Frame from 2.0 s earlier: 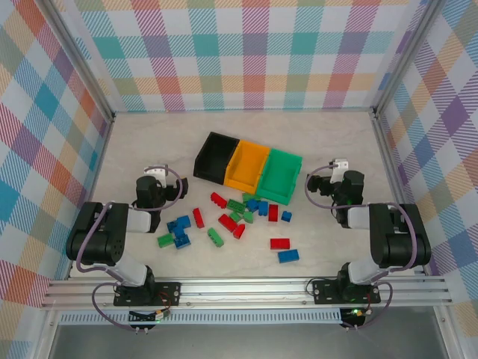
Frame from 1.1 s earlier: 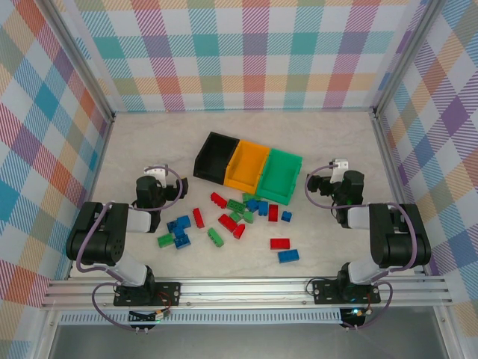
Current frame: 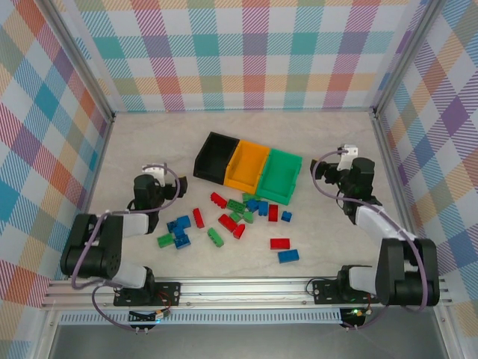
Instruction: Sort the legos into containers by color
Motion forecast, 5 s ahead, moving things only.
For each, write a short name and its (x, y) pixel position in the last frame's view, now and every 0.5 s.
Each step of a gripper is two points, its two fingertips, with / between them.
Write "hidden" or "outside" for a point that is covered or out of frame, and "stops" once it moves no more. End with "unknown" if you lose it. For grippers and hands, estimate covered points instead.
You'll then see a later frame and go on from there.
green bin: (279, 176) (279, 176) (279, 176) (279, 176) (279, 176) (280, 169) (281, 164) stops
small blue brick: (286, 216) (286, 216) hidden hidden hidden hidden hidden hidden hidden hidden (278, 156)
robot's left gripper: (157, 176)/(181, 177) (155, 169)/(177, 162) (162, 184)/(183, 177) (164, 186)/(185, 179) (165, 188)/(186, 181) (165, 188)/(186, 181) (166, 188)/(187, 181) (168, 190)/(188, 183) stops
robot's right gripper: (316, 160)/(340, 160) (281, 179)/(300, 183) (283, 217)/(300, 218) (281, 220)/(293, 219) (284, 211)/(291, 211) (277, 200)/(284, 200) (277, 168)/(287, 168) (263, 191)/(277, 188) (256, 208)/(266, 205) (252, 209)/(266, 205) (257, 205)/(264, 202)

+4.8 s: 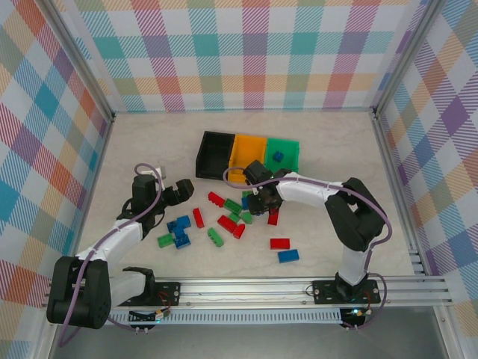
blue brick: (261, 209) hidden hidden (279, 162) (278, 163) (280, 163) (282, 161) (282, 161) (282, 161) (282, 161) hidden
blue brick: (246, 203) (246, 203) (246, 203) (247, 203) (266, 187) (283, 172) (281, 174) (281, 174) (281, 174) (281, 174) hidden
long blue brick: (288, 256) (288, 256) (288, 256) (288, 256) (288, 256) (288, 256) (288, 256) (288, 256) (288, 256) hidden (308, 229)
long red brick: (280, 244) (280, 244) (280, 244) (280, 244) (280, 244) (280, 244) (280, 244) (280, 244) (280, 244) hidden (275, 233)
robot's left gripper: (169, 191)/(190, 184) (169, 191)/(190, 184) (168, 191)/(189, 184) (168, 191)/(189, 184) (168, 191)/(189, 184) (169, 191)/(190, 184) (162, 194)/(184, 186) (157, 196)/(179, 186) (149, 194)/(173, 183) stops
robot's right gripper: (254, 209)/(262, 206) (269, 168)/(280, 167) (245, 187)/(260, 183) (243, 203)/(253, 200) (257, 178)/(265, 176) (261, 170)/(276, 169) (216, 221)/(229, 213) (272, 243)/(292, 238) (276, 260)/(300, 255) (273, 244)/(286, 242) (263, 171)/(275, 171)

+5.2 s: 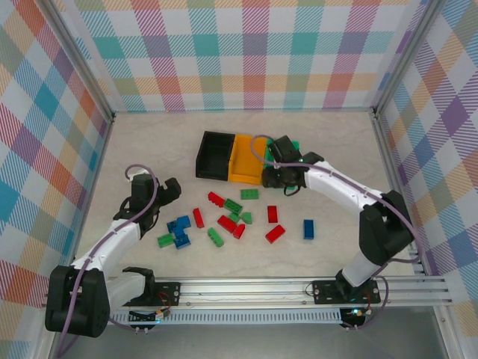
long blue brick: (308, 229) (308, 229) hidden hidden (276, 163) (276, 163) hidden (276, 163) (276, 163) hidden hidden
long red brick: (273, 214) (273, 214) (273, 214) (273, 214) (272, 212) (267, 204) hidden (249, 159) (249, 159) hidden hidden
robot's right gripper: (267, 181)/(279, 180) (301, 233)/(314, 234) (292, 215)/(299, 215) (267, 169)/(285, 167) (265, 213)/(281, 208) (262, 208)/(268, 206) (241, 168)/(257, 164) (264, 219)/(281, 213) (266, 240)/(285, 237) (261, 229)/(270, 227) (247, 188)/(255, 186)

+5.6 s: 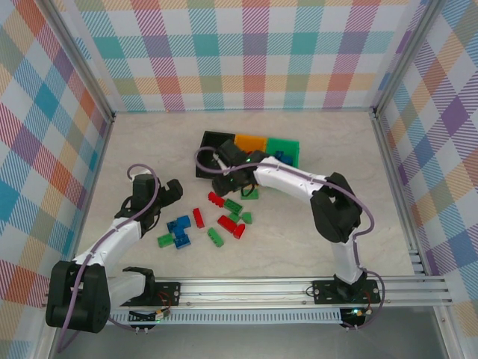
long red brick: (216, 199) hidden hidden hidden hidden (247, 166) hidden hidden hidden hidden hidden
robot's right gripper: (220, 188)/(235, 182) (214, 204)/(222, 199) (224, 181)/(230, 177) (222, 185)/(236, 179) (197, 223)/(209, 215) (200, 218)/(205, 215) (195, 220)/(209, 212) (199, 222)/(206, 218) (232, 174)/(240, 173) (231, 176)/(247, 172) (221, 227)/(234, 217)

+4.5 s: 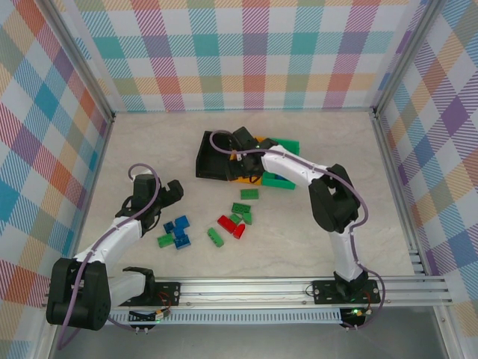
long red brick: (227, 224) (228, 224) (228, 225) (229, 226) (231, 224) (238, 186) hidden (253, 153) (253, 153) (253, 153) hidden
long green brick: (241, 208) hidden hidden hidden hidden (260, 200) (260, 200) hidden hidden (260, 200) (260, 200)
robot's right gripper: (232, 175)/(247, 172) (221, 227)/(234, 216) (211, 224)/(223, 213) (221, 228)/(231, 219) (224, 224)/(230, 219) (236, 170)/(243, 168) (233, 176)/(247, 171) (238, 231)/(254, 222) (235, 239)/(248, 232) (230, 227)/(240, 221) (235, 164)/(246, 161)

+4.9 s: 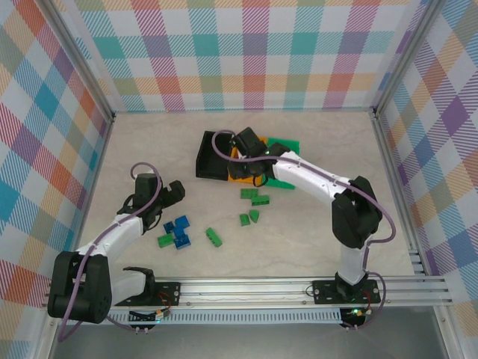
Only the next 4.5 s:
blue brick: (181, 222) (181, 222) (181, 222) (181, 222) (181, 222) hidden hidden (227, 214) (232, 217) (232, 217)
small blue brick: (169, 227) (169, 227) (169, 227) (169, 227) (172, 227) (189, 224) (205, 212) (215, 215) (217, 215) (221, 217)
robot's left gripper: (155, 198)/(178, 188) (155, 198)/(178, 188) (154, 198)/(177, 188) (143, 207)/(164, 191) (132, 213)/(149, 192) (135, 217)/(152, 197) (140, 216)/(158, 197) stops
robot's right gripper: (233, 171)/(245, 168) (236, 157)/(252, 154) (202, 193)/(217, 183) (182, 224)/(196, 213) (172, 225)/(187, 215) (195, 221)/(205, 215) (216, 197)/(227, 193) (219, 211)/(233, 206) (224, 214)/(238, 208) (215, 209)/(231, 202)

